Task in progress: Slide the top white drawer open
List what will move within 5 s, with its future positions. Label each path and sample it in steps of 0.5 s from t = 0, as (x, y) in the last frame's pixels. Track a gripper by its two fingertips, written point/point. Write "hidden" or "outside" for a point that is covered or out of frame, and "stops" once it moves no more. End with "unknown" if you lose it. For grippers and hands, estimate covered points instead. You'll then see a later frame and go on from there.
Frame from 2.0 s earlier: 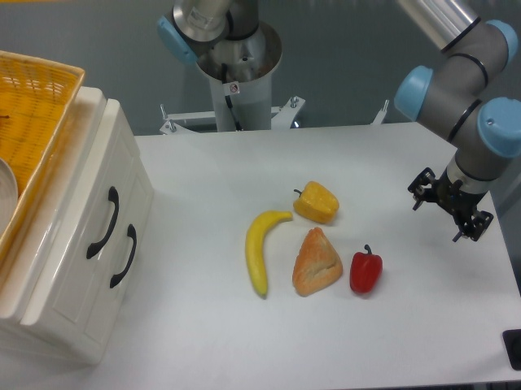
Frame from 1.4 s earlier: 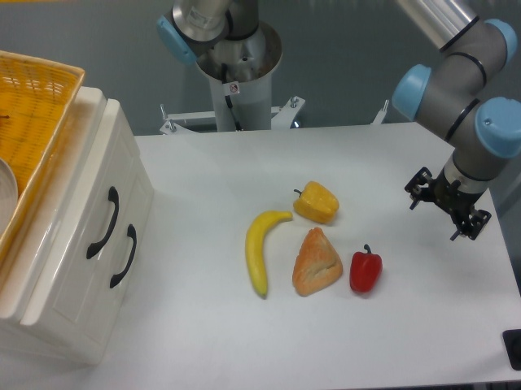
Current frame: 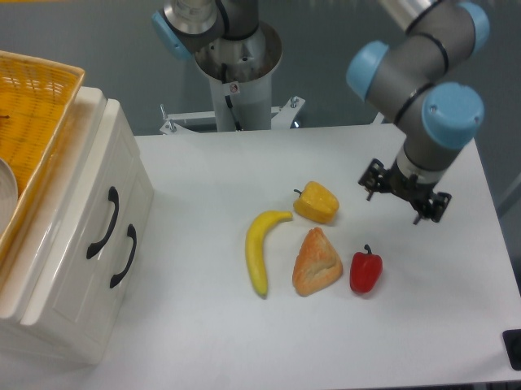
gripper: (413, 217)/(370, 195) (369, 201)/(324, 182) (292, 218)/(247, 201) (238, 225)/(192, 208) (209, 227)/(162, 208) (180, 231)/(132, 212) (164, 237)/(115, 218) (153, 238)/(105, 219) (150, 239)/(102, 220) (150, 243)/(104, 224) (144, 243)/(102, 225)

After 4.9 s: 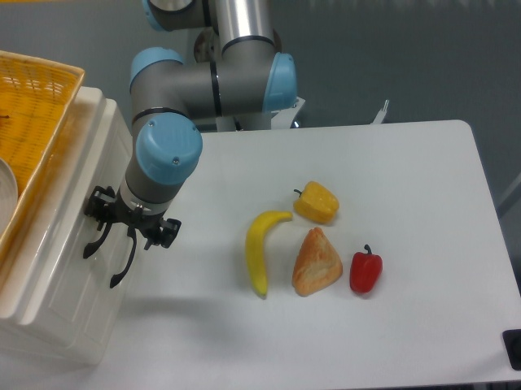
top white drawer: (77, 223) (73, 222) (72, 221) (73, 222) (74, 222) (75, 223) (75, 223) (77, 224) (79, 226) (82, 227) (86, 228)
gripper: (149, 243)/(104, 225) (137, 243)/(97, 225) (133, 242)/(100, 227) (127, 239)/(99, 226) (120, 237)/(100, 227) (117, 235)/(103, 229) (114, 234)/(106, 230) (114, 234)/(109, 231) (116, 239)/(111, 236) (125, 240)/(120, 237) (134, 240)/(130, 237)

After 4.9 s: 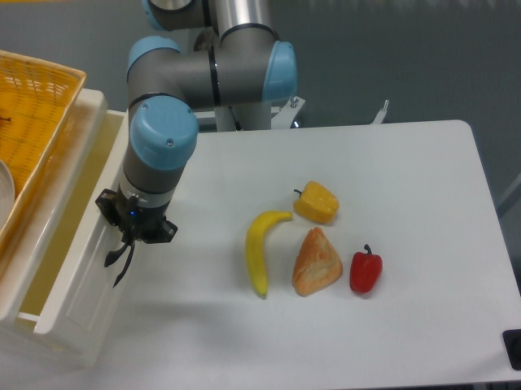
top white drawer: (85, 227) (89, 228) (95, 229) (101, 229) (106, 229) (109, 230) stops
gripper: (133, 240)/(128, 237) (144, 242)/(139, 239) (156, 244)/(151, 241) (179, 245)/(173, 243) (193, 245)/(187, 243) (197, 246)/(192, 244) (205, 246)/(200, 243) (207, 246)/(200, 243) (216, 250)/(193, 238) (222, 251)/(195, 237) (225, 252)/(190, 235)

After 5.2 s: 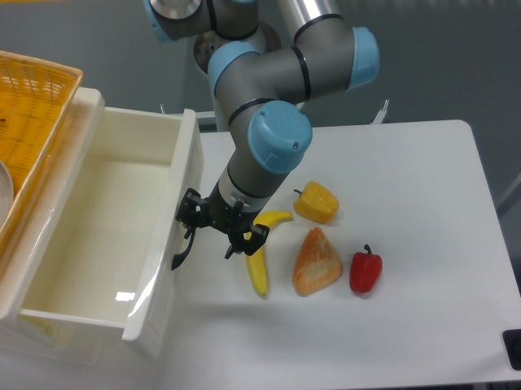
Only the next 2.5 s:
gripper: (226, 252)/(189, 234) (230, 252)/(188, 232) (248, 251)/(202, 230) (289, 248)/(244, 225) (348, 245)/(307, 221) (397, 251)/(358, 222)

